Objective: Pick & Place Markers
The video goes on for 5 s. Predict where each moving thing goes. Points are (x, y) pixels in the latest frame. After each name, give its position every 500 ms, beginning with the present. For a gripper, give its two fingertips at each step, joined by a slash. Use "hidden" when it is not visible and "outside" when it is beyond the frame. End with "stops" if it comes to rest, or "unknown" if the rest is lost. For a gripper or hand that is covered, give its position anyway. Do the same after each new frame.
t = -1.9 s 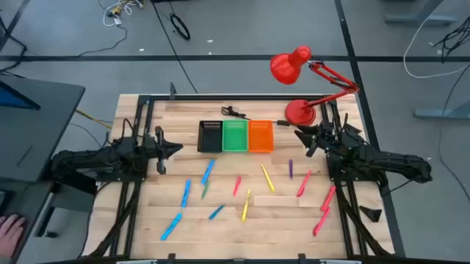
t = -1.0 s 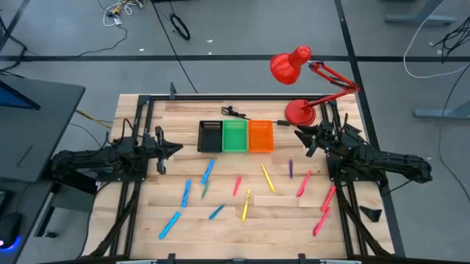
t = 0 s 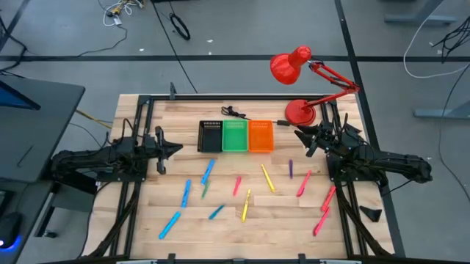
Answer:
robot's left gripper: (183, 147)/(183, 147) (183, 147)/(183, 147) (183, 147)/(183, 147) (182, 149)/(181, 156) (175, 137)/(175, 147) (174, 133)/(176, 141) (176, 135)/(180, 139) (175, 153)/(183, 152) (171, 172)/(181, 170) (161, 170)/(172, 171) (162, 171)/(173, 174)

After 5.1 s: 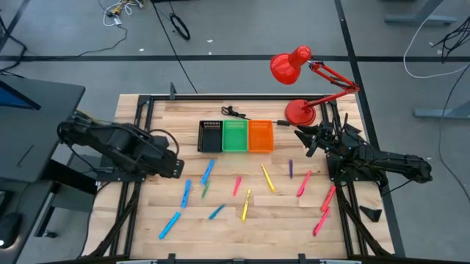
blue marker: (186, 193) (186, 193) (186, 193) (186, 193) (186, 193) (186, 193) (188, 194) hidden (193, 173) (193, 161) (192, 155)
robot's left gripper: (160, 173)/(172, 175) (161, 181)/(173, 182) (169, 188)/(180, 189) (175, 197)/(185, 198) (180, 200)/(190, 202) (182, 200)/(190, 201) (186, 201)/(188, 201) (189, 193)/(191, 194) (191, 180)/(193, 181) (190, 168)/(191, 170) (192, 158)/(193, 161)

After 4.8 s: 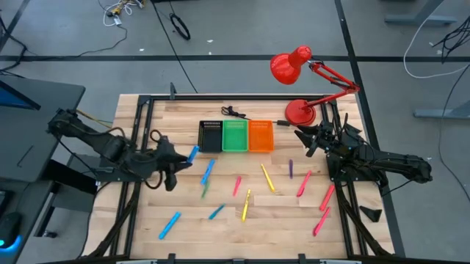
blue marker: (192, 156) (192, 153) (192, 145) (197, 132) (209, 119) (219, 112) (222, 111) (224, 114) (225, 121) (228, 128) (230, 133)
robot's left gripper: (191, 161)/(192, 163) (193, 159)/(194, 162) (194, 153)/(195, 156) (200, 138)/(201, 139) (209, 127)/(211, 128) (219, 117)/(221, 117) (226, 113)/(228, 113) (220, 119)/(222, 119) (222, 127)/(225, 127) (227, 136)/(229, 136) (229, 141)/(231, 141)

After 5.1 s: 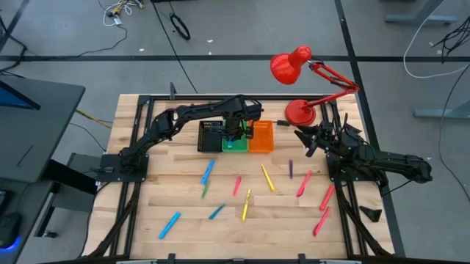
robot's left gripper: (229, 141)/(231, 142) (226, 141)/(234, 142) (226, 141)/(237, 141) (226, 135)/(237, 137) (223, 135)/(235, 138) (217, 139)/(229, 143) (216, 142)/(227, 148) (216, 151)/(222, 162) (192, 166)/(189, 180) (176, 188)/(163, 192) (174, 208)/(163, 202)

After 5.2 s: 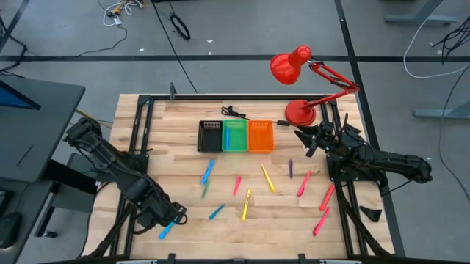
blue marker: (170, 225) (170, 225) (170, 225) hidden hidden hidden (185, 216) (189, 210) (190, 205) (196, 186) (206, 159)
robot's left gripper: (175, 212)/(164, 206) (174, 222)/(163, 215) (178, 228)/(168, 221) (176, 226)/(169, 221) (171, 223)/(169, 222) (179, 223)/(177, 222) (182, 214)/(179, 215) (185, 211)/(184, 213) (187, 207)/(188, 209) (194, 192)/(196, 193) (208, 163)/(210, 163)

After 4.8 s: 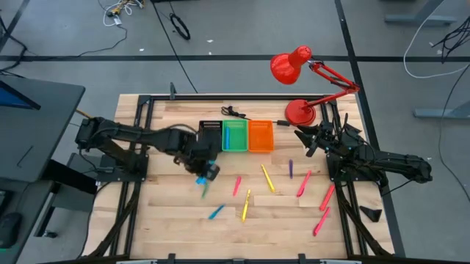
blue marker: (204, 169) (208, 144) (211, 132) (223, 122) (227, 124) (231, 129) (232, 134) stops
robot's left gripper: (203, 174)/(205, 175) (208, 149)/(210, 149) (208, 134)/(210, 133) (224, 126)/(226, 126) (228, 127)/(230, 127) (232, 133)/(234, 133) (232, 141)/(234, 141) (230, 141)/(237, 141) (232, 141)/(240, 140) (228, 133)/(236, 133) (219, 130)/(227, 130)

